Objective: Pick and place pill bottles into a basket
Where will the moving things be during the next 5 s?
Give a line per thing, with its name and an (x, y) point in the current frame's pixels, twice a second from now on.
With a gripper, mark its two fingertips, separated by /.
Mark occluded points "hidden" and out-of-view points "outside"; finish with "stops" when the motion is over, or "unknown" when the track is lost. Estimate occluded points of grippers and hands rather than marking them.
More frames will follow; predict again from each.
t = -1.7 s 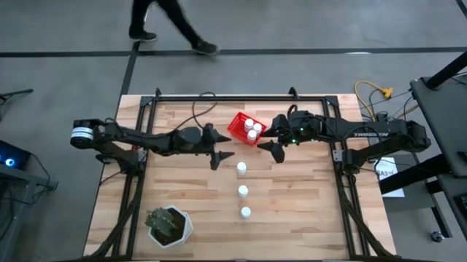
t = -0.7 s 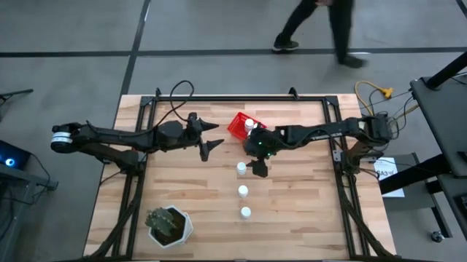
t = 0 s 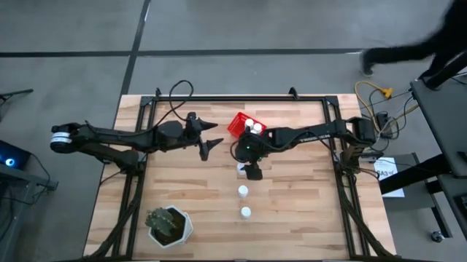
white pill bottle: (242, 168) (242, 168) (242, 168) (242, 168) (242, 168) (242, 168) (242, 168) (242, 168) (242, 164) (243, 139) (244, 120)
robot's left gripper: (218, 125)/(223, 138) (207, 123)/(212, 136) (195, 131)/(199, 143) (195, 143)/(195, 155) stops
robot's right gripper: (241, 169)/(239, 159) (241, 169)/(240, 159) (241, 169)/(240, 159) (241, 169)/(240, 159) (242, 172)/(241, 162) (238, 172)/(237, 162) (238, 172)/(237, 162) (239, 172)/(238, 165) (240, 168)/(240, 162) (238, 131)/(239, 125) (241, 120)/(242, 115)

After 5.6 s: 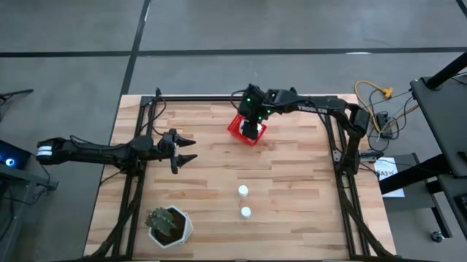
robot's left gripper: (196, 143)/(197, 155) (196, 142)/(197, 155) (196, 142)/(197, 155) (196, 142)/(197, 155) (196, 142)/(197, 154) (196, 142)/(197, 154) (196, 142)/(197, 154) (196, 142)/(197, 154) (194, 135)/(195, 146) (195, 134)/(197, 145) (198, 133)/(200, 145)
robot's right gripper: (242, 128)/(243, 123) (242, 131)/(243, 125) (243, 133)/(244, 128) (244, 135)/(245, 130) (242, 137)/(243, 132) (243, 140)/(245, 132) (240, 137)/(242, 130) (235, 130)/(237, 123) (229, 125)/(229, 125) (250, 115)/(250, 115) (266, 140)/(266, 140)

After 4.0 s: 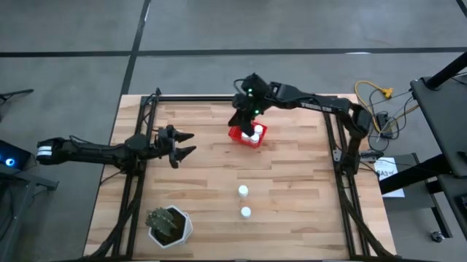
robot's left gripper: (194, 135)/(195, 146) (195, 134)/(197, 145) (198, 133)/(200, 145) (200, 132)/(202, 143) (201, 132)/(203, 144) (201, 131)/(203, 143) (201, 131)/(203, 143) (203, 129)/(204, 140) (217, 132)/(219, 146) (233, 129)/(234, 148) (240, 136)/(241, 154)
robot's right gripper: (229, 125)/(229, 125) (250, 115)/(250, 115) (266, 140)/(266, 140) (280, 139)/(280, 139) (286, 149)/(286, 149) (291, 150)/(291, 150) stops

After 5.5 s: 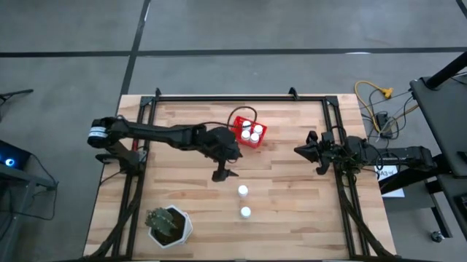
robot's left gripper: (243, 157)/(239, 174) (243, 169)/(238, 185) (244, 179)/(238, 195) (245, 181)/(240, 197) (248, 183)/(244, 199) (248, 186)/(244, 200) (248, 186)/(245, 199) (248, 184)/(246, 198) (248, 185)/(246, 198) (248, 188)/(246, 194) (248, 183)/(247, 190)

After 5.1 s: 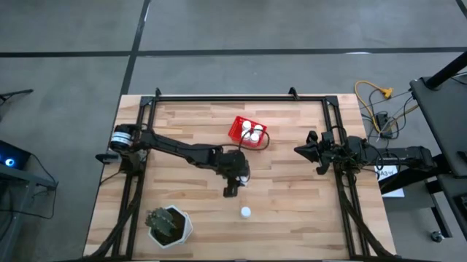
white pill bottle: (243, 180) (240, 151) (238, 132) (236, 126) stops
robot's left gripper: (247, 178)/(246, 185) (243, 149)/(244, 156) (241, 128)/(242, 135) (239, 120)/(240, 126) (242, 122)/(243, 129) (242, 123)/(243, 129) (241, 117)/(243, 123) (243, 119)/(244, 126) (243, 117)/(245, 126) (244, 109)/(246, 119) (242, 107)/(244, 117)

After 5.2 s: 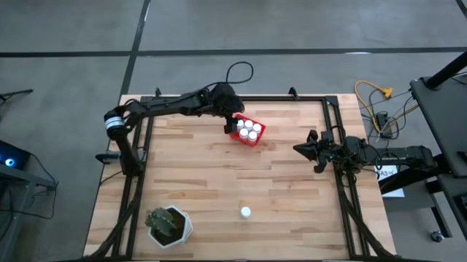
robot's left gripper: (241, 107)/(243, 117) (242, 121)/(242, 131) (240, 131)/(241, 140) (251, 131)/(251, 136) (226, 132)/(225, 136) (219, 133)/(219, 137) (219, 134)/(219, 138) (215, 133)/(214, 137) (206, 131)/(206, 136) (209, 129)/(209, 134) (206, 119)/(207, 123)
robot's right gripper: (293, 147)/(293, 147) (293, 147)/(293, 147) (293, 147)/(293, 147) (293, 147)/(293, 147) (295, 143)/(295, 143) (285, 153)/(285, 153) (275, 193)/(275, 193) (255, 205)/(255, 202) (247, 188)/(247, 183) (265, 191)/(265, 187) (267, 192)/(266, 188)

